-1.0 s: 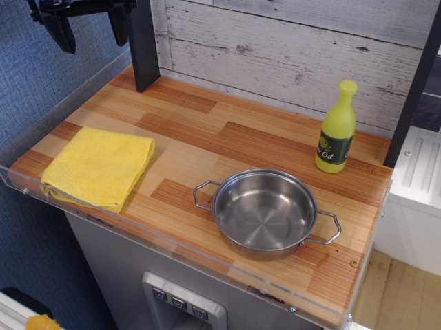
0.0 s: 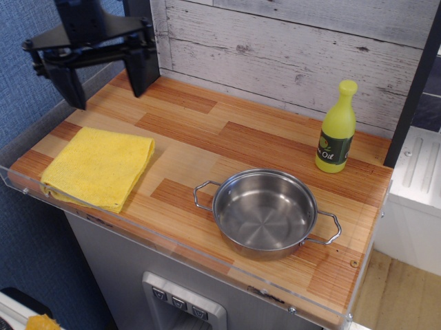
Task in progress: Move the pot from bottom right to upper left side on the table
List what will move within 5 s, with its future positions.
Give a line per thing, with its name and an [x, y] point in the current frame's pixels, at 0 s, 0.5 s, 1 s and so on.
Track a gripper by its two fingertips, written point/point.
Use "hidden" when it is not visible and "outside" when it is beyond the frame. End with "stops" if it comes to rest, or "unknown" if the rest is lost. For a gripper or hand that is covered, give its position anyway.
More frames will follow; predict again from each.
steel pot with two handles: [265, 214] [265, 214] [265, 214] [265, 214] [265, 214] [248, 196] [230, 178] [212, 141] [193, 91] [187, 95] [182, 100]
black robot gripper: [82, 109]/[139, 96] [120, 175]/[181, 163] [172, 223]/[232, 214] [187, 237]/[244, 230] [194, 247]/[249, 244] [185, 222]/[221, 219] [176, 196]/[193, 194] [166, 156]/[176, 153] [154, 108]/[165, 102] [152, 111]/[163, 105] [149, 117]/[160, 110]

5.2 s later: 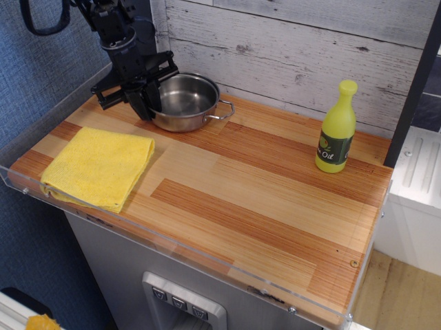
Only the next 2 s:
black robot gripper: [147, 120]/[158, 112] [136, 125]/[168, 110] [128, 102]/[172, 90] [124, 91]/[178, 85] [122, 95]/[185, 95]

